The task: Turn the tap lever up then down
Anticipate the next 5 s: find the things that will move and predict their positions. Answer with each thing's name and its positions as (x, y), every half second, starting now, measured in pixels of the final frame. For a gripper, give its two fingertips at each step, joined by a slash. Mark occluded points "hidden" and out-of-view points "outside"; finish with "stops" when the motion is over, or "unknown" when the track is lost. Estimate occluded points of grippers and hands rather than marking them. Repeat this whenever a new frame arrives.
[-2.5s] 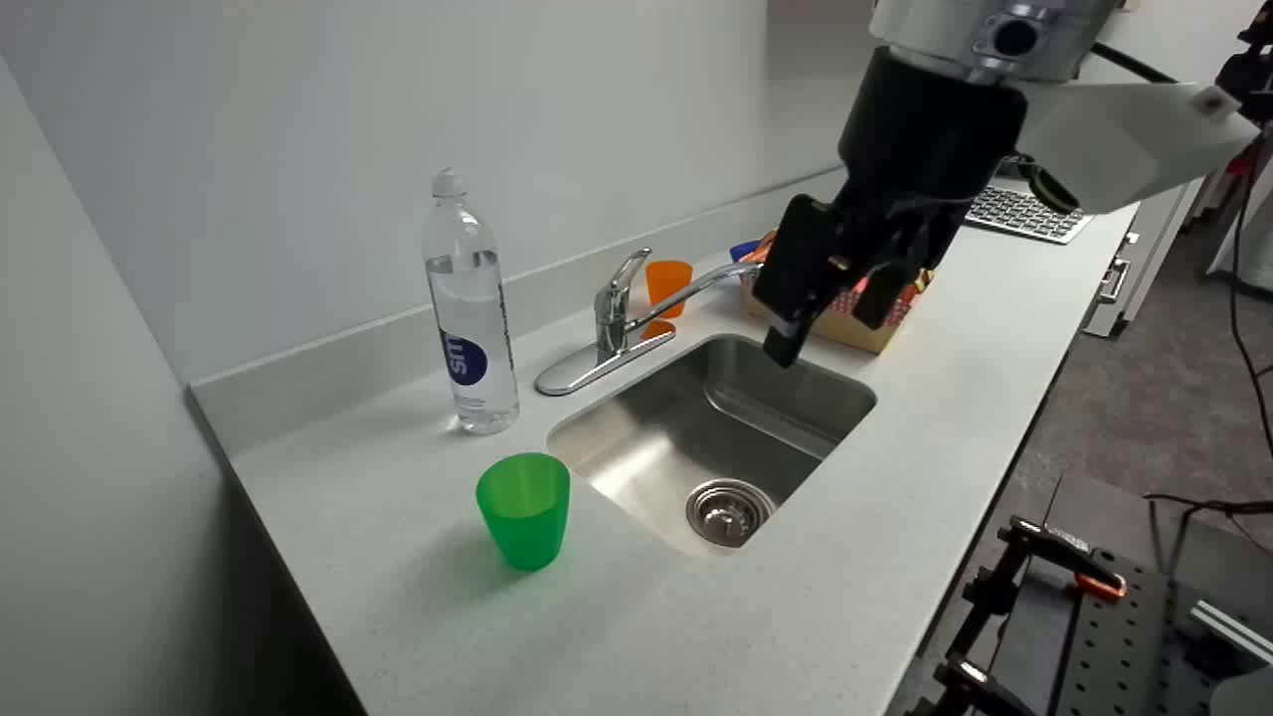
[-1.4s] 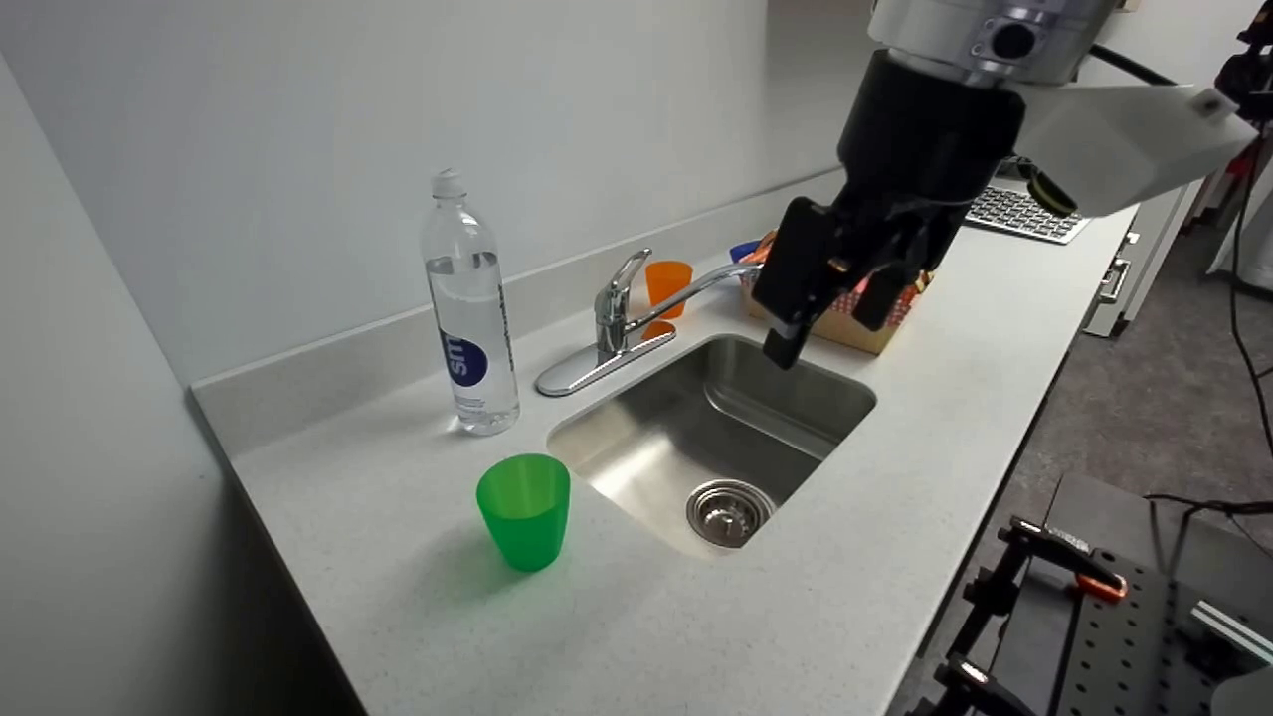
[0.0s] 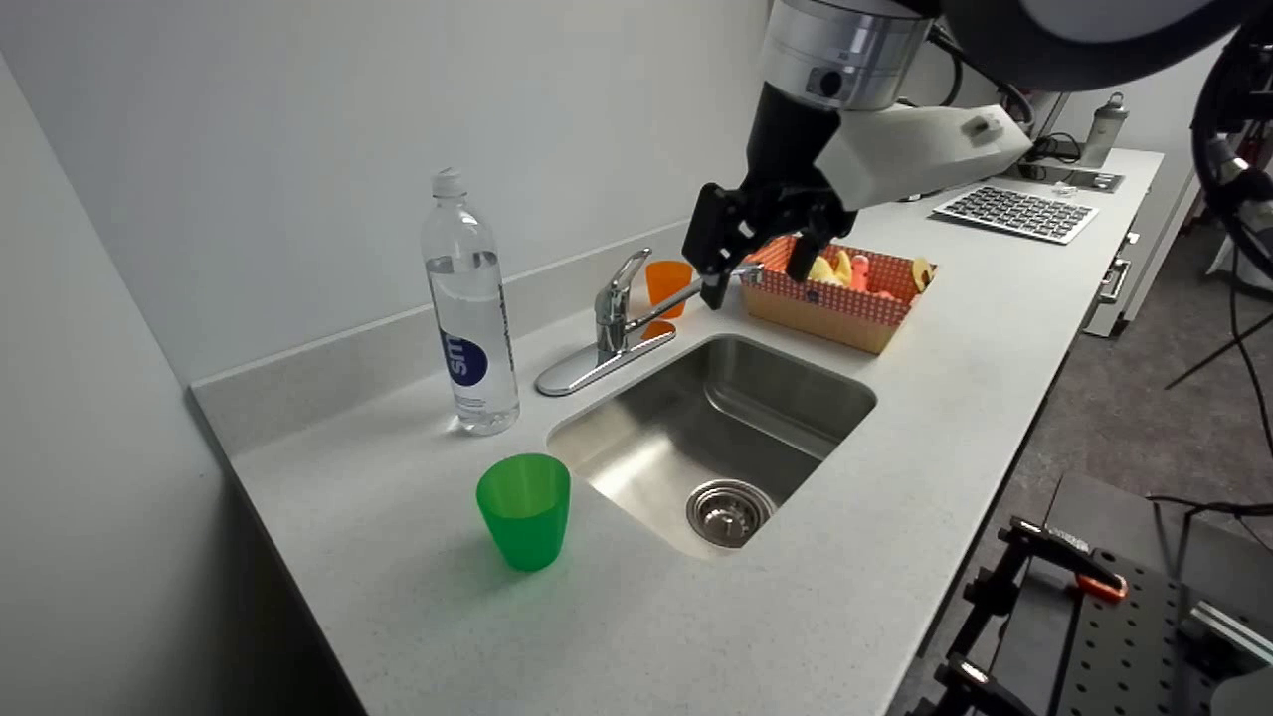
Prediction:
gripper: (790, 276)/(712, 300) (756, 265)/(679, 283) (755, 264)/(678, 282) (752, 269)/(677, 285) (696, 255)/(625, 265) (634, 250)/(570, 261) (631, 242)/(568, 253) (599, 186)/(534, 190) (618, 192)/(557, 198) (612, 232)/(572, 238) (603, 262)/(598, 263)

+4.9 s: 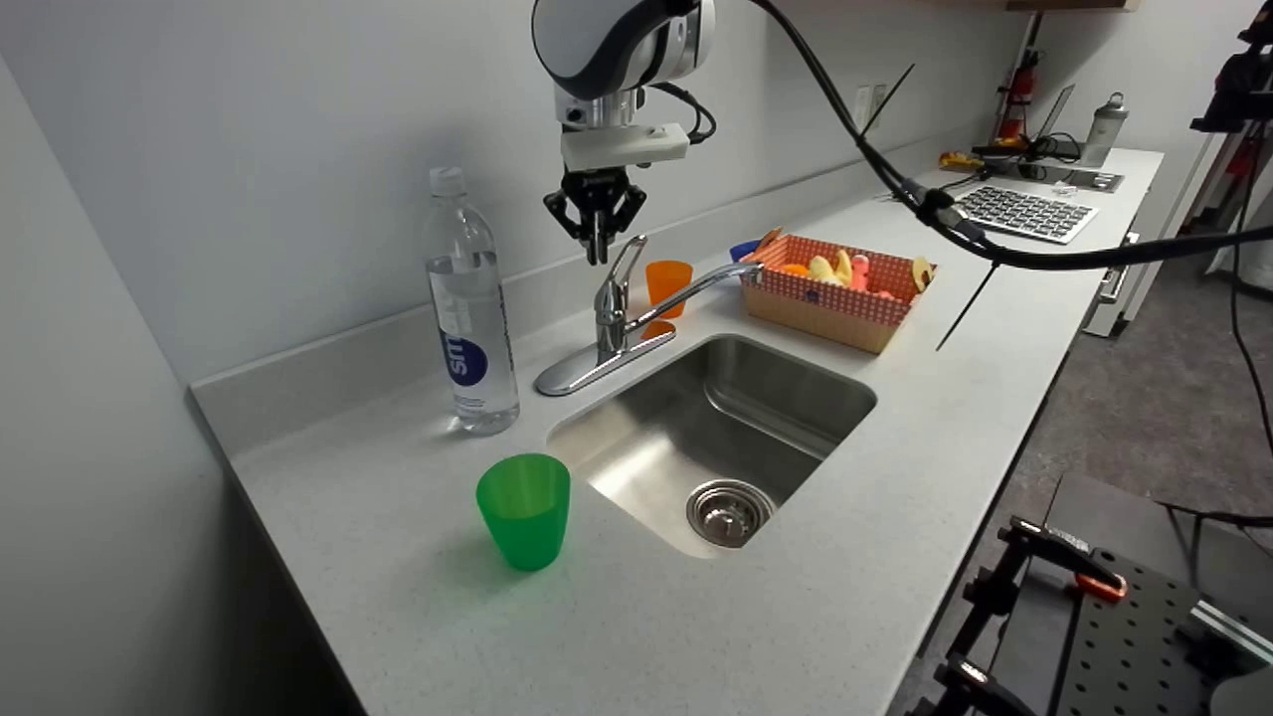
chrome tap lever: (621, 268) (621, 268) (621, 268) (621, 268) (621, 268) (626, 273) (627, 274) (627, 274) (627, 282) (629, 294) (629, 296)
gripper: (603, 259)/(594, 261) (605, 267)/(605, 267) (618, 239)/(617, 239) (639, 224)/(639, 224) (619, 244)/(619, 244) (639, 246)/(639, 246) (668, 275)/(668, 275) (642, 242)/(642, 242) (648, 235)/(647, 235) (646, 287)/(646, 287) (649, 298)/(649, 299)

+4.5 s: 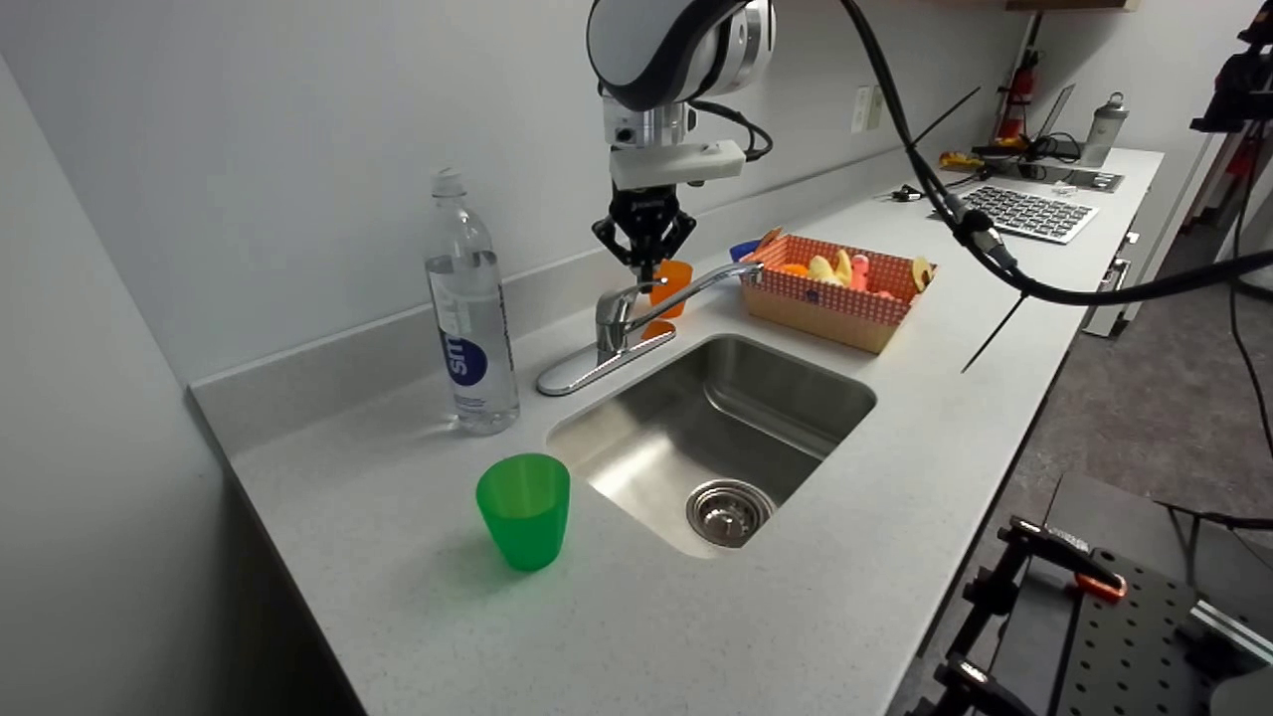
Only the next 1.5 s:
gripper: (647, 289)/(646, 289) (650, 298)/(649, 299) (644, 288)/(644, 288) (619, 256)/(618, 257)

